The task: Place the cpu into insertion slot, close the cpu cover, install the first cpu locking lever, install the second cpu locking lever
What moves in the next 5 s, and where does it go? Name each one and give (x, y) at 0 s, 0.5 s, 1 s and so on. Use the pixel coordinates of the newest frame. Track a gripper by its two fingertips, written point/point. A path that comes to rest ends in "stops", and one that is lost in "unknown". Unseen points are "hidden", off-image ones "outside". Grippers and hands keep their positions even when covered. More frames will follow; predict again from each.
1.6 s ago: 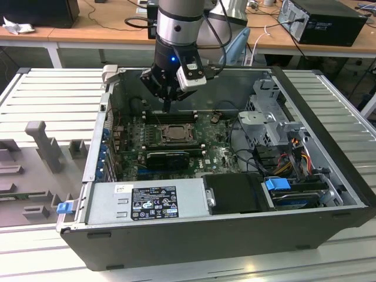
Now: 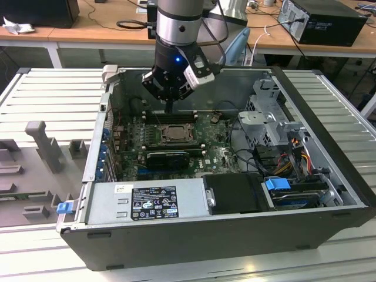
gripper: (168, 113)/(168, 113) (169, 110)/(169, 110) (165, 110)/(164, 110) (163, 110)/(163, 110) (163, 110)/(163, 110) (162, 111)/(162, 111) (161, 111)/(161, 111) (152, 112)/(152, 112) (147, 115)/(147, 115) (146, 115)/(146, 115) (146, 111)/(146, 111)

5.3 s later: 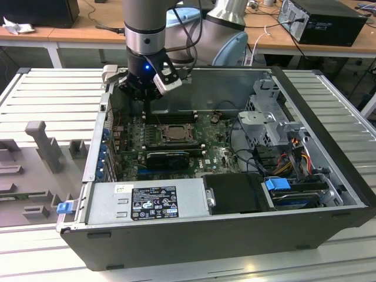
metal cpu locking lever: (156, 116) (161, 117) (166, 118) (171, 119) (173, 119) (174, 120) (175, 121) stops
gripper: (147, 111)/(147, 111) (156, 111)/(156, 111) (167, 112)/(167, 112) (174, 113)/(174, 113) (176, 115)/(175, 115) (176, 116)/(176, 116) (177, 118)/(177, 118) (179, 119)/(178, 119) (179, 120)/(179, 120) stops

